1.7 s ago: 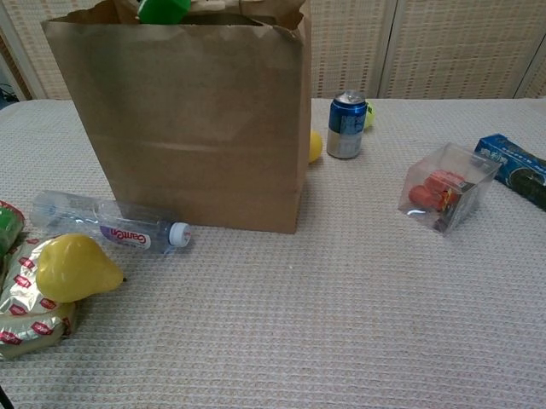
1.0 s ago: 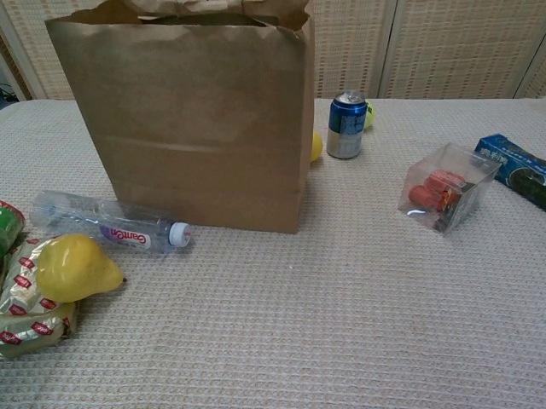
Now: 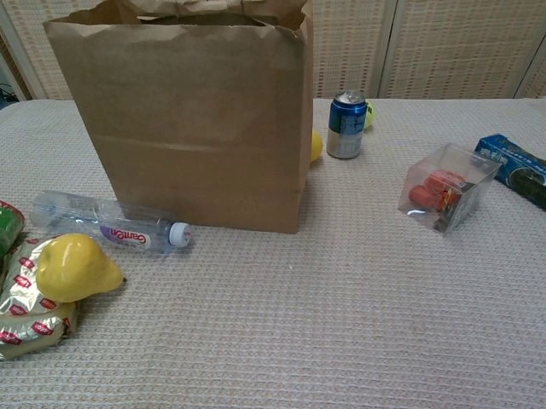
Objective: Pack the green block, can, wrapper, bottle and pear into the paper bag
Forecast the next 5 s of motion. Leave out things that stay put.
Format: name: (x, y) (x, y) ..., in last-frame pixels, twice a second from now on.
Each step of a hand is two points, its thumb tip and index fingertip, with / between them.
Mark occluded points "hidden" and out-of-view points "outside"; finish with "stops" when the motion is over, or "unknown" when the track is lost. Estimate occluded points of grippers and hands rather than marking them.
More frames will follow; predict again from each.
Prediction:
green can: (7, 227) (7, 227) (7, 234) (5, 232) (1, 204) hidden hidden hidden (169, 3) (160, 8) hidden
yellow pear: (77, 268) (77, 268) (78, 266) (80, 266) (103, 289) (145, 323) (136, 305) (132, 300) stops
black and silver robot hand: outside (0, 256)/(9, 204) (0, 277)/(17, 232) (0, 294)/(24, 254) outside outside outside outside outside outside outside

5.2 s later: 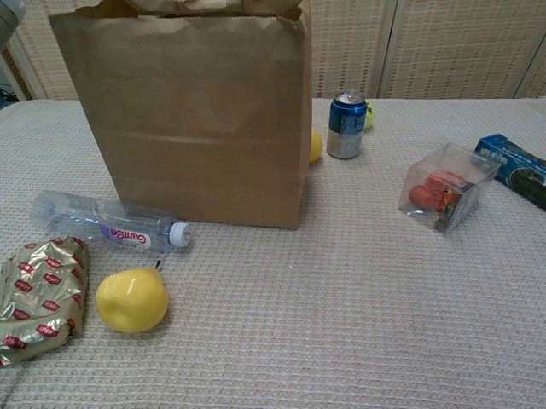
gold foil wrapper: (41, 298) (41, 298) (41, 298) (41, 298) (41, 298) (41, 298) (46, 300) (49, 295) (31, 305) hidden hidden
black and silver robot hand: outside outside outside outside (0, 298)/(37, 251) (0, 315)/(44, 268) (12, 308)/(105, 270) (22, 294)/(97, 268) (0, 315)/(55, 276) outside outside

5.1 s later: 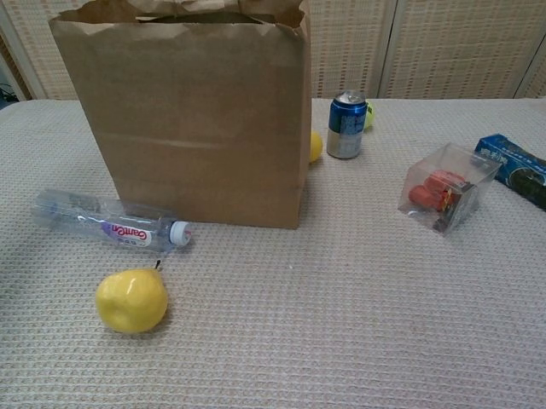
clear plastic bottle: (108, 222) (108, 222) (108, 222) (108, 222) (108, 222) (108, 222) (108, 222) (108, 222) (92, 209) (36, 101) (39, 23)
black and silver robot hand: outside (143, 17)/(181, 2) (159, 20)/(179, 7) outside outside outside (44, 237)/(102, 178) (80, 240)/(136, 195) (74, 225)/(115, 192) outside outside

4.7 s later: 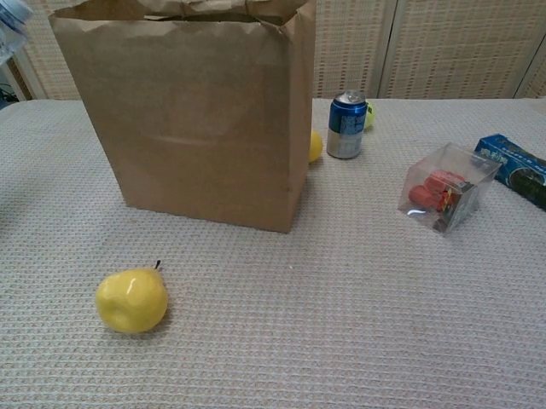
clear plastic bottle: (5, 34) (61, 16) (121, 3) (181, 12) (169, 12) hidden hidden hidden hidden hidden hidden
black and silver robot hand: outside outside outside (169, 9)/(203, 0) (149, 3)/(189, 0) outside outside outside (11, 310)/(102, 239) (62, 337)/(150, 270) (100, 322)/(178, 257)

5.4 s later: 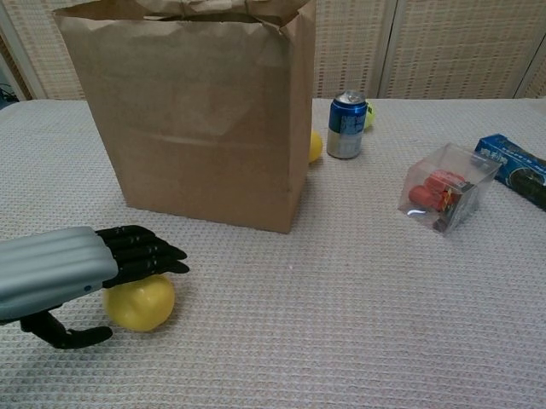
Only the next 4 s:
yellow pear: (139, 298) (132, 298) (77, 209) hidden hidden (181, 3) (189, 2) hidden hidden
black and silver robot hand: (111, 332)/(188, 269) (116, 326)/(175, 279) (69, 241)/(119, 187) outside outside (189, 10)/(212, 0) (196, 6)/(224, 0) outside outside

